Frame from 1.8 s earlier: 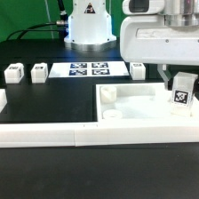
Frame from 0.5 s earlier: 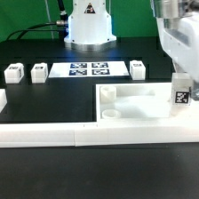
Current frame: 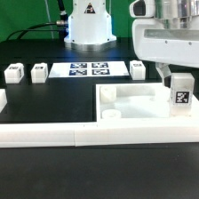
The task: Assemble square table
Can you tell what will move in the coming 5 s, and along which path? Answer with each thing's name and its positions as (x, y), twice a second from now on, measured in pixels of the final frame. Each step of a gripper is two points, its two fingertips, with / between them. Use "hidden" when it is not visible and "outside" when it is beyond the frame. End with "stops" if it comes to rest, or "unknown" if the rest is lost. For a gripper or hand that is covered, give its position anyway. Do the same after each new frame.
gripper: (170, 87)/outside (156, 95)/(197, 94) (168, 94)/(186, 95) (171, 92)/(183, 98) (176, 91)/(178, 98) (175, 90)/(174, 97) (178, 84)/(176, 98) (183, 64)/(183, 76) (182, 64)/(183, 76) (158, 53)/(180, 59) (153, 61)/(188, 62)

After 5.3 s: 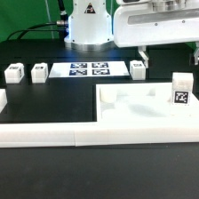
white tagged table leg: (137, 70) (137, 70) (137, 70) (137, 70) (137, 70) (137, 70) (138, 70) (136, 62) (131, 51) (127, 42) (123, 45)
gripper: (153, 67)/(188, 64) (139, 70)/(171, 66) (130, 66)/(159, 63) (128, 66)/(155, 64) (125, 68)/(151, 67) (127, 71)/(152, 71) (133, 71)/(145, 71) (130, 64)/(142, 64) (125, 50)/(137, 49) (119, 35)/(134, 33) (116, 39)/(131, 38)

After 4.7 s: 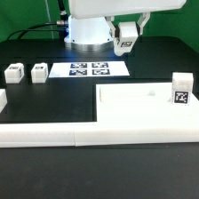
white tagged table leg: (125, 38) (122, 49) (119, 59) (113, 67) (111, 79) (114, 87) (117, 92) (112, 91) (103, 90) stops
gripper: (118, 36)/(133, 35) (114, 47)/(130, 45) (111, 51)/(128, 50) (101, 60)/(119, 59) (105, 75)/(124, 74) (104, 78)/(123, 78) (107, 84)/(126, 84) (97, 83)/(132, 84) (94, 83)/(135, 84) (93, 83)/(134, 83) (74, 70)/(115, 68)

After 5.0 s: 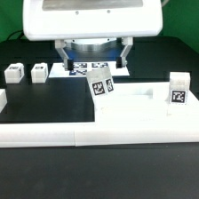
white tagged table leg: (179, 95) (179, 95) (179, 95) (178, 95) (171, 93) (175, 94) (179, 95) (181, 95) stops
white tagged table leg: (103, 90) (103, 90) (103, 90) (103, 89) (102, 88) (106, 90) (109, 92) (111, 93) (111, 93) (110, 94) (109, 94)
white square tabletop: (143, 104) (143, 104) (143, 104) (142, 104) (136, 103) (140, 103) (143, 104) stops
gripper: (74, 70)/(115, 68) (76, 73)/(116, 70) (80, 82)/(120, 79) (88, 82)/(114, 81) (93, 82)/(110, 81) (98, 90)/(112, 94) (99, 90)/(107, 96) (98, 86)/(123, 98) (92, 89)/(129, 93) (87, 89)/(128, 86) (99, 88)/(117, 89)

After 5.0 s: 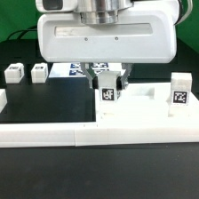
white tagged table leg: (109, 94) (111, 94) (112, 95) (113, 95) stops
gripper: (99, 88)/(117, 89) (102, 88)/(112, 93) (110, 87)/(111, 95) (105, 82)/(130, 94) (94, 88)/(132, 92) (102, 93)/(127, 94) (107, 93)/(121, 96) (114, 93)/(117, 98) (114, 91)/(121, 99) (106, 92)/(137, 96) (94, 95)/(134, 93)

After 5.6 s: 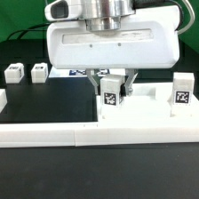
gripper: (104, 95)/(122, 95) (109, 94)/(116, 98) (113, 94)/(116, 99) (103, 93)/(130, 99) (93, 96)/(132, 96) (104, 95)/(121, 97) (108, 94)/(115, 99) (114, 94)/(111, 100) (116, 93)/(109, 102) (119, 82)/(112, 93) (119, 77)/(112, 86)

